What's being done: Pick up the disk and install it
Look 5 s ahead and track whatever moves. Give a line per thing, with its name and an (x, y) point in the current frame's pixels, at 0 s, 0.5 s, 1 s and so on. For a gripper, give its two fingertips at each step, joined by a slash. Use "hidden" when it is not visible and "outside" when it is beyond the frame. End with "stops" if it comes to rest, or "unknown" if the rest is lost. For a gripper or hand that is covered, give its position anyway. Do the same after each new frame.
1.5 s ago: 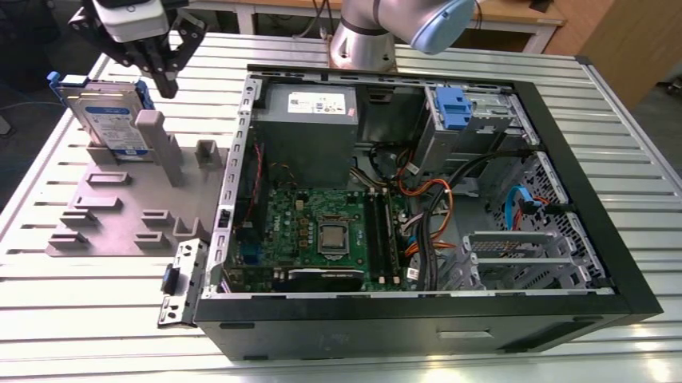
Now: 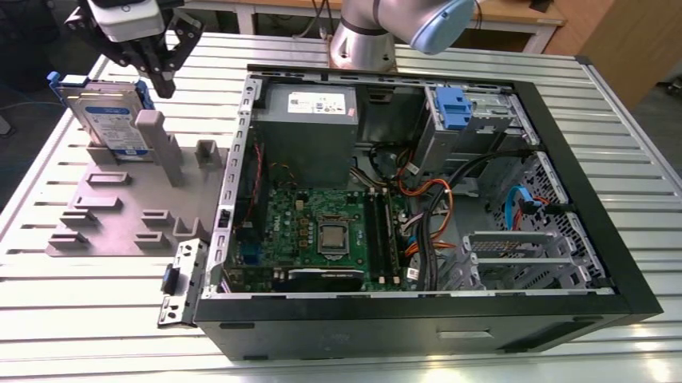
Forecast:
gripper: (174, 94)/(173, 94) (173, 94)/(172, 94) (170, 94)/(170, 94) (170, 94)/(170, 94) (170, 93)/(170, 93) (167, 88)/(166, 88) (156, 87)/(156, 87) stops

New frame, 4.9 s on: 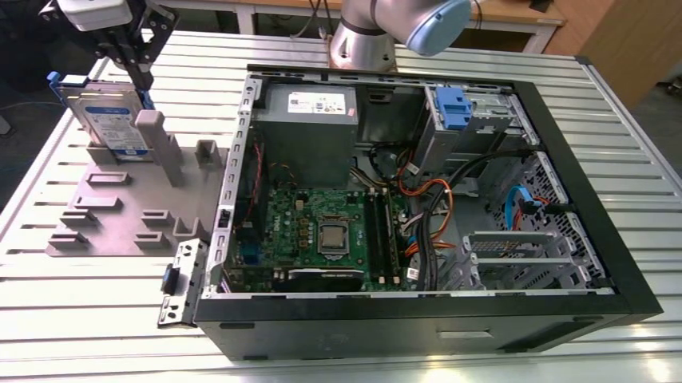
gripper: (152, 86)/(151, 86) (152, 86)/(151, 86) (151, 86)/(151, 86) (144, 85)/(144, 85) (137, 83)/(137, 83) (133, 83)/(132, 83) (133, 83)/(132, 83) (131, 83)/(131, 83) (126, 83)/(125, 83) (119, 83)/(118, 83) (115, 83)/(114, 83)

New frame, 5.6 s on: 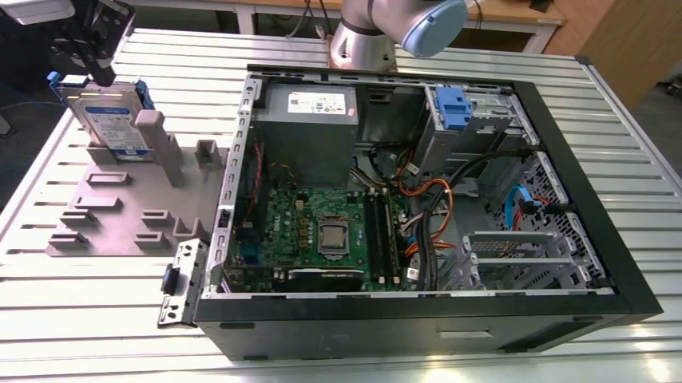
gripper: (114, 83)/(114, 83) (113, 82)/(112, 82) (110, 82)/(110, 82) (107, 82)/(107, 82) (104, 82)/(103, 82) (103, 82)/(103, 82) (103, 82)/(103, 82) (102, 82)/(102, 82) (97, 79)/(97, 79) (94, 74)/(93, 73) (88, 72)/(88, 72)

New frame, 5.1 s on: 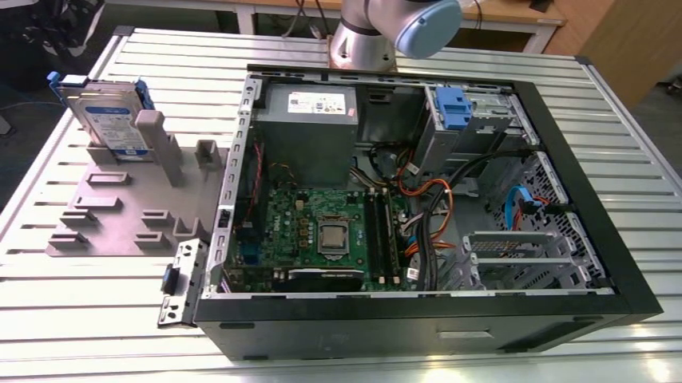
gripper: (88, 71)/(87, 71) (85, 70)/(85, 70) (77, 68)/(76, 68) (70, 67)/(70, 67) stops

